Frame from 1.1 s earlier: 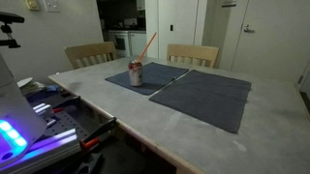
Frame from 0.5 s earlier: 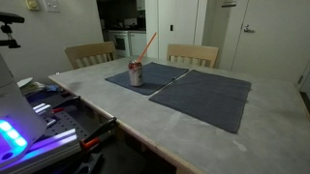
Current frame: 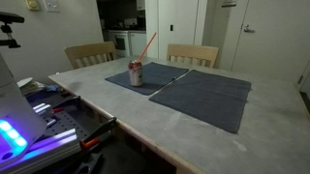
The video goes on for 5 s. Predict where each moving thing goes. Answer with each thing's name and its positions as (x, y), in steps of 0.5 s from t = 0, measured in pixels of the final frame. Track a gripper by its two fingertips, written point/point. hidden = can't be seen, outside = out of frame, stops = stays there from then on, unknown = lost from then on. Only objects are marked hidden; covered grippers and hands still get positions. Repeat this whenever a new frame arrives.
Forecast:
gripper: outside outside/(130, 1) (150, 12)/(134, 15) (147, 23)/(131, 24) (145, 30)/(129, 30) (149, 35)/(134, 35) (151, 39)/(137, 39) (151, 43)/(138, 43) (150, 45)/(143, 45) (149, 45)/(147, 45) (150, 45)/(149, 45)

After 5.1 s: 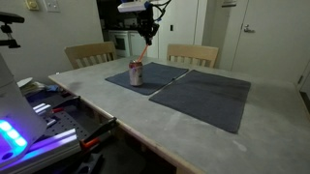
orange straw: (144, 52) (144, 49) (145, 44) (146, 41) (145, 40) (144, 41) (140, 35) (133, 38) (124, 48) (129, 60) (134, 72)
gripper: (150, 45)/(149, 45) (151, 42)/(150, 42) (153, 35)/(152, 35) (154, 31)/(152, 31) (152, 33)/(151, 33) (151, 36)/(150, 36) (150, 26)/(149, 26) (132, 30)/(131, 30) (128, 44)/(127, 44) (134, 54)/(133, 54) (138, 58)/(135, 58)

